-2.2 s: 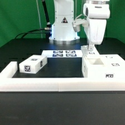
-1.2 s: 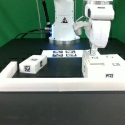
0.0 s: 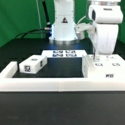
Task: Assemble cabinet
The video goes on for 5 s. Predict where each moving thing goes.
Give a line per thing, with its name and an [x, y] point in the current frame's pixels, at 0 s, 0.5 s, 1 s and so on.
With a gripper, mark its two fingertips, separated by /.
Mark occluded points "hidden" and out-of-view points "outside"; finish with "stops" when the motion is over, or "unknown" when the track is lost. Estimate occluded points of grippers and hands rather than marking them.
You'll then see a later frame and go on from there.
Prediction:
gripper: [97, 60]/[96, 59] [97, 60]/[96, 59] [97, 60]/[94, 56] [81, 43]/[80, 41] [81, 40]/[88, 40] [80, 40]/[90, 40] [80, 48]/[99, 46] [83, 52]/[105, 49] [87, 58]/[108, 56] [86, 59]/[108, 57] [85, 66]/[107, 64]

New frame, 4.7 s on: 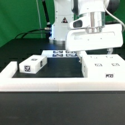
white cabinet door: [96, 62] [96, 62] [96, 61] [96, 61] [96, 60] [95, 55] [94, 54] [95, 53] [95, 54] [96, 57] [97, 62]
white cabinet body: [104, 66] [104, 66] [104, 66] [104, 66] [104, 65] [103, 60] [103, 57] [103, 56] [104, 55] [104, 56] [105, 57]
gripper: [84, 63]/[106, 61] [85, 66]/[107, 64] [89, 67]/[104, 66] [96, 67]/[98, 67] [97, 67]/[97, 67] [96, 51]/[96, 51] [97, 44]/[97, 44] [98, 40]/[98, 40] [99, 35]/[99, 35] [101, 31]/[101, 31] [103, 30]/[104, 30]

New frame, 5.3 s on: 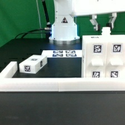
white cabinet top block: [33, 64] [33, 64] [33, 64] [33, 64] [33, 64] [33, 64] [33, 64] [33, 64] [33, 64] [40, 54] [58, 36]
gripper: [99, 30]/[108, 29] [68, 36]/[91, 35] [47, 39]/[71, 37] [40, 42]/[63, 40] [25, 47]/[48, 46] [19, 50]/[41, 51] [23, 56]/[44, 58] [22, 61]/[43, 63] [26, 62]/[41, 63] [30, 56]/[46, 57] [50, 35]/[67, 34]

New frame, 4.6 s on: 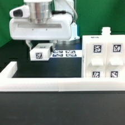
white cabinet top block: [42, 52] [62, 32] [83, 20] [84, 20] [104, 15] [107, 20] [108, 24] [108, 27] [109, 27] [108, 27] [107, 28]
gripper: [33, 52]/[49, 52] [54, 31]/[71, 31] [73, 20]/[92, 20] [76, 18]/[95, 18] [91, 14]/[113, 14] [93, 19]/[115, 19] [96, 24]/[118, 23] [95, 27]/[117, 26] [96, 26]/[117, 26] [96, 26]/[118, 26] [98, 26]/[117, 27]

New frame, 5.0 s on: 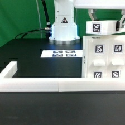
white cabinet door: [98, 61] [99, 61] [100, 61] [101, 61] [100, 61] stops
white cabinet top block: [107, 28] [107, 28] [108, 27] [109, 28] [108, 28] [106, 28] stops
gripper: [98, 26]/[117, 27] [102, 26]/[116, 28] [108, 25]/[113, 29] [111, 25]/[111, 29] [113, 25]/[112, 29] [114, 16]/[115, 19] [114, 12]/[118, 13] [106, 13]/outside [103, 14]/outside [102, 15]/outside [105, 18]/outside

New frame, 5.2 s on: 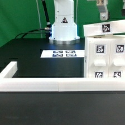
white cabinet top block: [106, 28] [106, 28] [107, 28] [107, 28] [108, 28] [109, 28] [109, 29] [108, 29] stops
gripper: [107, 19]/[124, 16] [105, 24]/[117, 21] [106, 27]/[117, 24] [105, 27]/[117, 25] [100, 27]/[121, 26] [100, 26]/[122, 26] [100, 26]/[121, 26] [101, 27]/[114, 27] [105, 27]/[110, 28] [110, 26]/[106, 28] [110, 26]/[106, 28]

